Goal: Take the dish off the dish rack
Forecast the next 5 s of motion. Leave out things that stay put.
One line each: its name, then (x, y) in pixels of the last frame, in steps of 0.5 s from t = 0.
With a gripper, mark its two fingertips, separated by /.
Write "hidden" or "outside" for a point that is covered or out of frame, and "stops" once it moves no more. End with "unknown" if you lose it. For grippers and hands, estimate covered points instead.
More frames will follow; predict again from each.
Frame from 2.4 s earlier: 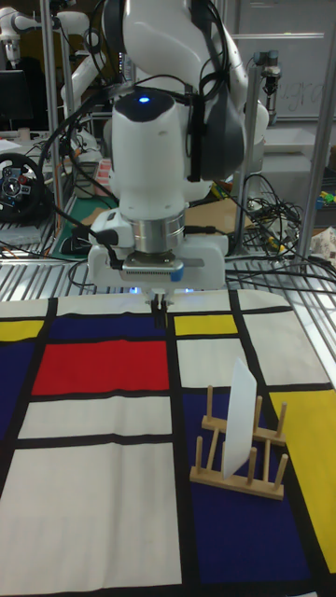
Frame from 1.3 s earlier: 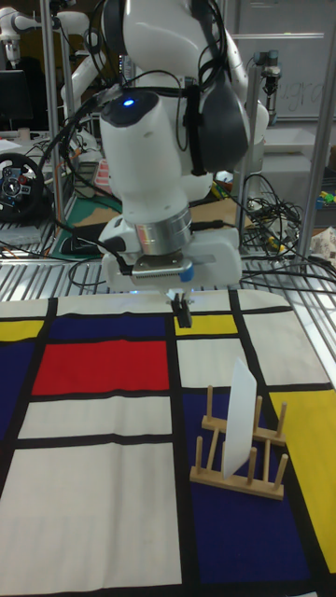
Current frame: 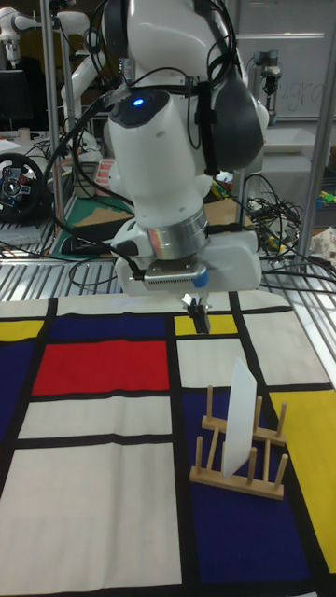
robot gripper: (200, 332)/(206, 332) (200, 332)/(207, 332) (206, 342)/(213, 341) (213, 351)/(219, 351) (218, 359)/(224, 359) (221, 364)/(228, 364) (224, 368)/(230, 367) (225, 370)/(232, 369) (225, 371)/(233, 371) (221, 370)/(238, 368) (216, 369)/(242, 366)

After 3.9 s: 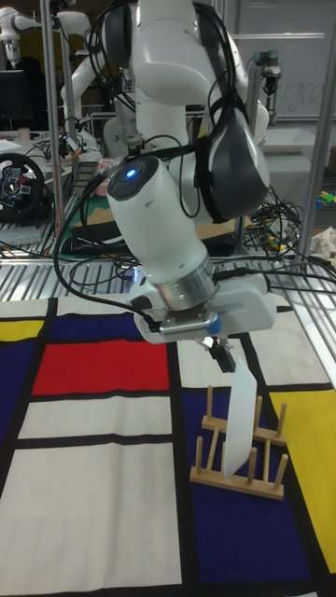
robot gripper: (226, 371)/(233, 371) (221, 370)/(237, 369) (217, 369)/(241, 367) (212, 368)/(246, 365) (207, 367)/(250, 363) (202, 366)/(255, 361) (203, 370)/(260, 364) (212, 381)/(267, 376) (219, 386)/(265, 382) (230, 385)/(255, 383) (239, 385)/(247, 385)

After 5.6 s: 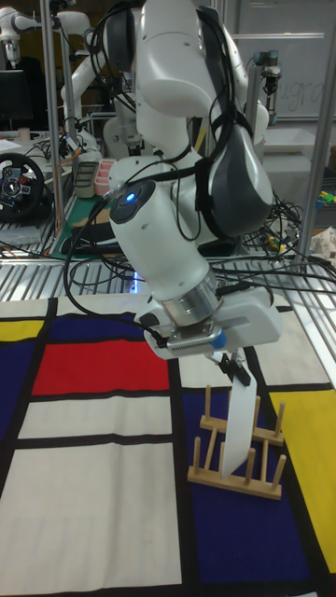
white dish: (239, 418) (245, 414) (249, 409) (251, 403) (250, 392) (247, 380) (243, 369) (239, 358) (225, 358) (210, 362) (190, 364)
wooden dish rack: (237, 449) (241, 447) (244, 445) stops
robot gripper: (239, 385)/(247, 385) (248, 381)/(255, 381) (255, 377)/(263, 377) (257, 370)/(264, 371) (257, 358)/(264, 358) (255, 346)/(262, 347) (252, 336)/(259, 337) (250, 326)/(257, 326) (240, 325)/(247, 325) (229, 326)/(237, 326) (214, 329)/(222, 330)

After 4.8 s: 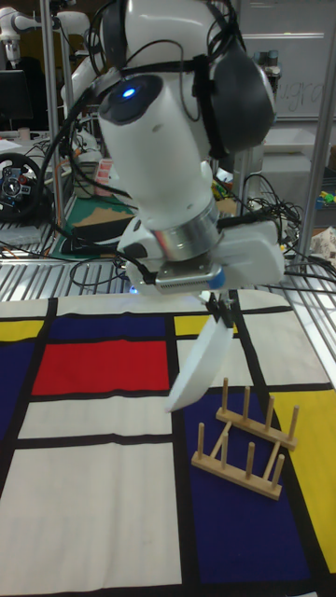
white dish: (201, 364) (174, 365) (154, 372) (146, 385) (143, 398) (146, 402) (148, 406) (150, 409) (152, 408) stops
robot gripper: (222, 326)/(230, 327) (201, 332)/(211, 334) (187, 340)/(197, 341) (182, 352)/(191, 353) (180, 366)/(190, 367) (180, 370)/(190, 371) (180, 374)/(190, 374) (180, 378)/(190, 378) stops

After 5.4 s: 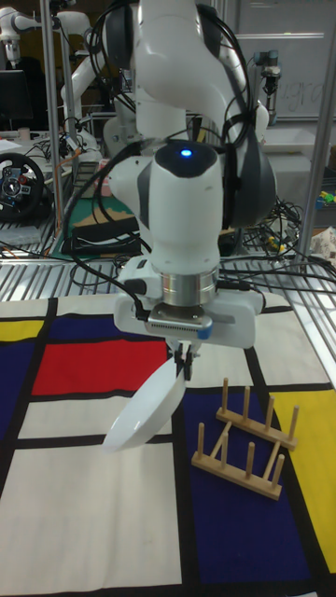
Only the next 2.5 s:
white dish: (146, 406) (138, 415) (130, 424) (125, 429) (123, 429) (122, 430)
robot gripper: (178, 378)/(187, 380) (172, 388)/(180, 391) (165, 399)/(173, 401) (161, 407)/(170, 409) (163, 412)/(172, 414) (165, 415)/(173, 417)

